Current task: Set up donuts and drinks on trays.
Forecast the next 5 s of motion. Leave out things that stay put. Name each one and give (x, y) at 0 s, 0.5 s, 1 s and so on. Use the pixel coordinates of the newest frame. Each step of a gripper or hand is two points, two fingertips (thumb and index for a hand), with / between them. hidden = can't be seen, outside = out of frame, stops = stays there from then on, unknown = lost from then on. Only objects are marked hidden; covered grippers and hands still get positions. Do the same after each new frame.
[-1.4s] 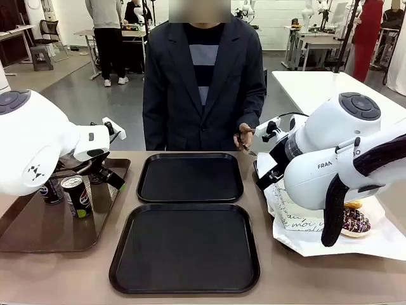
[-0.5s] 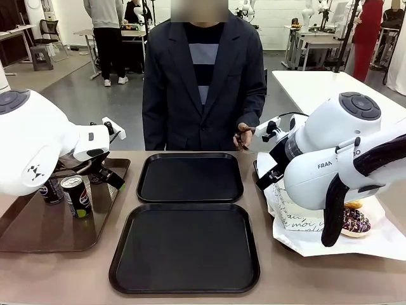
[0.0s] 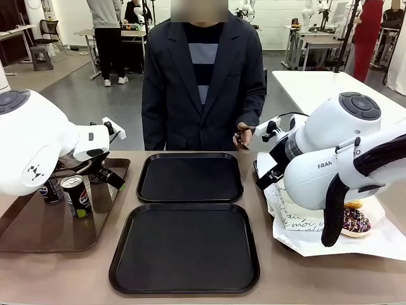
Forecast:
red glazed donut: hidden hidden hidden (325, 175) (325, 175) (325, 175) (325, 175) (325, 175) (324, 174) (322, 170) (324, 147)
metal tongs: (242, 139) (240, 138) (239, 136) (238, 135) (238, 134) (238, 134) (239, 131) (279, 128) (339, 139) (347, 143) (334, 139)
hand on the left: outside outside outside outside outside outside outside outside outside (177, 140)/(173, 148) (231, 141)/(231, 149)
hand on the right: (235, 140)/(243, 146) (234, 140)/(243, 145) (233, 140)/(242, 144) (233, 140)/(242, 143) (233, 140)/(242, 143) (233, 140)/(242, 143) (236, 139)/(244, 143) (281, 122)/(289, 136) (342, 126)/(356, 137) (352, 135)/(361, 147) (333, 131)/(344, 142)
robot's left gripper: (121, 187)/(101, 174) (103, 186)/(83, 169) (76, 190)/(56, 169) (78, 185)/(58, 169) (49, 134)/(39, 148) outside outside outside outside stops
robot's right gripper: (282, 173)/(260, 187) (285, 170)/(263, 184) (308, 171)/(282, 192) (302, 164)/(277, 175) (340, 143)/(332, 126) (396, 186)/(401, 160) outside outside stops

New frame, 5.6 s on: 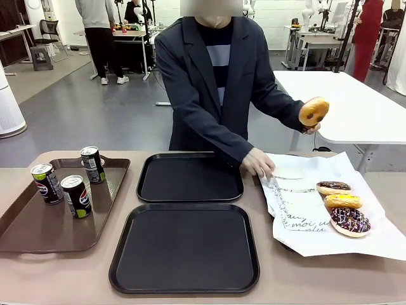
red glazed donut: (313, 112) (264, 122) (216, 133) (200, 159) (207, 194) (216, 224) (227, 252) (229, 257) stops
white paper box with lettering: (292, 179) (252, 168) (213, 157) (201, 174) (207, 208) (216, 235) (226, 259) (228, 264) stops
metal tongs: (311, 121) (278, 124) (245, 128) (234, 126) (236, 122) (234, 121) (230, 121) (222, 122) (214, 124) (205, 126) (231, 130)
hand on the left: (275, 169)/(270, 177) (236, 157)/(235, 167) (198, 144)/(200, 156) (185, 158)/(188, 171) (189, 189)/(192, 204) (188, 181)/(191, 195) (185, 164)/(188, 175) outside outside outside outside
hand on the right: (304, 128)/(310, 133) (279, 124)/(280, 133) (255, 121)/(251, 132) (243, 121)/(241, 134) (240, 122)/(243, 137) (237, 122)/(240, 138) (233, 121)/(236, 137) (226, 122)/(228, 138) (218, 123)/(220, 140) (211, 125)/(213, 141) (236, 129)/(239, 146)
robot's left gripper: outside (22, 138)/outside (52, 158)/(16, 164) (63, 170)/(27, 174) (63, 170)/(27, 173) (78, 175)/(43, 173) (85, 190)/(51, 188) (90, 191)/(57, 191) (89, 192)/(59, 192) (85, 193)/(69, 194) (81, 195)/(65, 196)

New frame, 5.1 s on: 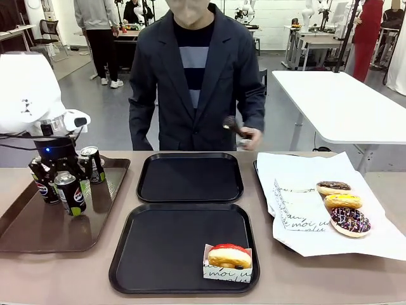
chocolate glazed donut: (334, 189) (334, 189) (331, 181) (327, 168) (314, 155) (267, 143) (221, 145) (214, 173) (223, 205) (226, 215) (226, 215)
white paper box with lettering: (296, 191) (296, 191) (296, 190) (295, 190) (288, 186) (255, 167) (219, 156) (216, 181) (224, 213) (226, 221) (226, 221)
black Pepsi can: (70, 194) (48, 163) (61, 165) (93, 170) (126, 176) (165, 183) (167, 195) (163, 201) (131, 196) (110, 189) (119, 191)
metal tongs: (237, 130) (331, 150) (340, 157) (335, 149) (323, 141) (284, 134) (247, 131) (254, 116) (270, 107) (259, 109) (239, 111)
hand on the left: outside (170, 150)/(162, 152) (202, 153)/(197, 159) (245, 168)/(241, 176) (273, 176)/(271, 185) (239, 155)/(244, 165) (204, 147)/(209, 155) (199, 169)/(202, 182) (205, 197)/(202, 213) outside outside
hand on the right: (241, 130)/(245, 147) (321, 142)/(340, 152) (334, 148)/(352, 153) (329, 141)/(345, 146) (320, 135)/(333, 139) (291, 127)/(299, 134) (265, 125)/(265, 136) (265, 117)/(266, 129) (271, 111)/(275, 125) (261, 114)/(263, 128) (245, 118)/(244, 132)
robot's left gripper: (82, 192)/(62, 193) (64, 160)/(40, 160) (59, 161)/(35, 161) (84, 169)/(61, 166) (144, 176)/(126, 170) (182, 184)/(166, 177) (182, 193)/(166, 185) (173, 203)/(158, 194) (155, 205)/(140, 195) (104, 190)/(85, 181) (137, 187)/(119, 179)

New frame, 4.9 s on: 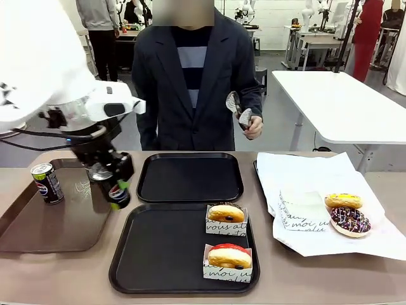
yellow glazed donut: (343, 202) (343, 202) (343, 202) (343, 202) (343, 202) (343, 202) (336, 187) (323, 151) (295, 135) (294, 125) (294, 118)
black Pepsi can: (111, 187) (150, 207) (164, 213) (167, 216) stops
metal tongs: (240, 111) (234, 109) (235, 111) (288, 128) (360, 154) (368, 180) (361, 162) (332, 140) (287, 139) (285, 132) (285, 128)
hand on the left: outside outside outside outside outside outside outside outside outside (274, 178)/(264, 182) (282, 187)/(278, 194)
hand on the right: (246, 119)/(246, 133) (242, 116)/(239, 130) (246, 116)/(243, 130) (286, 125)/(301, 133) (362, 141)/(379, 147) (374, 159)/(388, 176) (365, 149)/(375, 162) (332, 133)/(341, 141) (281, 134)/(286, 145) (278, 129)/(281, 142) (278, 126)/(280, 140)
robot's left gripper: (121, 187)/(103, 178) (162, 208)/(146, 200) (178, 213)/(157, 203) (179, 211)/(154, 199) (178, 210)/(152, 198) (177, 211)/(151, 198) (177, 210)/(151, 197) (130, 162)/(99, 155) (53, 139)/(19, 141) (55, 146)/(22, 148) (53, 142)/(19, 145)

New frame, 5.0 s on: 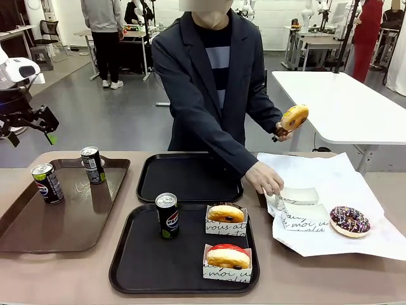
yellow glazed donut: (294, 118) (280, 107) (235, 103) (217, 117) (199, 131) (205, 155) (220, 178) stops
white paper box with lettering: (298, 200) (232, 147) (183, 138) (187, 141) (191, 144) (205, 163) (219, 184) stops
black Pepsi can with green rim: (48, 184) (48, 184) (48, 184) (48, 184) (48, 184) (48, 184) (46, 184) (43, 182) (37, 172) (26, 157) (26, 146)
metal tongs: (285, 128) (277, 122) (244, 112) (241, 110) (237, 107) (250, 105) (257, 107) (247, 108) (239, 109) (239, 110) (241, 111)
hand on the left: (282, 187)/(278, 194) (218, 139)/(220, 153) (174, 127)/(170, 139) (176, 130)/(175, 141) (178, 132)/(180, 143) (190, 151)/(194, 162) (192, 158)/(194, 167) (176, 135)/(173, 141) outside outside outside
hand on the right: (278, 126)/(280, 140) (273, 125)/(275, 135) (253, 118)/(251, 130) (250, 116)/(247, 128) (246, 115)/(244, 126) (251, 113)/(248, 125) (252, 111)/(251, 123) (243, 113)/(240, 125) (236, 115)/(231, 127) stops
robot's left gripper: (53, 142)/(19, 145) (51, 155)/(18, 157) (53, 160)/(21, 162) (56, 165)/(24, 167) (59, 172)/(28, 174) (60, 176)/(30, 178) (51, 180)/(41, 181) (49, 182)/(42, 182) (43, 161)/(23, 161) (26, 136)/(4, 136) (34, 139)/(12, 139)

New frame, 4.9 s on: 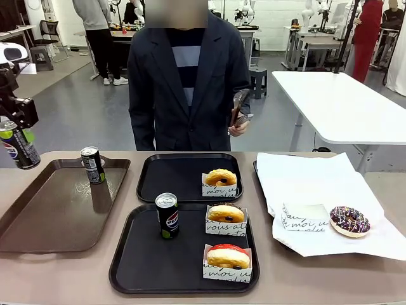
dark donut with sprinkles: (350, 222) (350, 222) (350, 222) (350, 222) (350, 222) (350, 222) (337, 209) (272, 143) (210, 103) (201, 119) (217, 156)
white paper box with lettering: (306, 217) (306, 217) (306, 217) (279, 184) (228, 139) (179, 138) (185, 126) (191, 126) (196, 122) (201, 128) (218, 165)
black Pepsi can with green rim: (18, 145) (61, 150) (103, 155) (126, 157) (135, 158) (76, 162) (68, 166) (94, 157) (120, 151) (137, 157) (141, 169)
metal tongs: (239, 111) (253, 111) (268, 112) (282, 120) (298, 135) (326, 171) (330, 179) (283, 133) (237, 101) (236, 99) (268, 76)
hand on the left: outside outside (296, 211)/(291, 219) (266, 178)/(264, 188) (213, 132)/(214, 144) (171, 127)/(166, 137) (175, 118)/(174, 127) (179, 117)/(180, 126) (183, 114)/(186, 122) (187, 119)/(191, 127) (203, 154)/(207, 163)
hand on the right: (235, 116)/(230, 129) (247, 114)/(243, 127) (258, 112)/(256, 126) (270, 115)/(272, 130) (284, 123)/(292, 138) (309, 150)/(325, 157) (312, 161)/(328, 169) (283, 126)/(289, 135) (250, 99)/(248, 109) (244, 97)/(241, 108) (263, 91)/(262, 101)
robot's left gripper: (30, 141)/(8, 141) (90, 138)/(72, 135) (128, 153)/(113, 150) (128, 153)/(113, 150) (143, 157)/(129, 154) (71, 163)/(55, 157) (77, 167)/(61, 161) (100, 154)/(84, 150) (130, 149)/(115, 146) (147, 156)/(133, 154) (144, 169)/(130, 166)

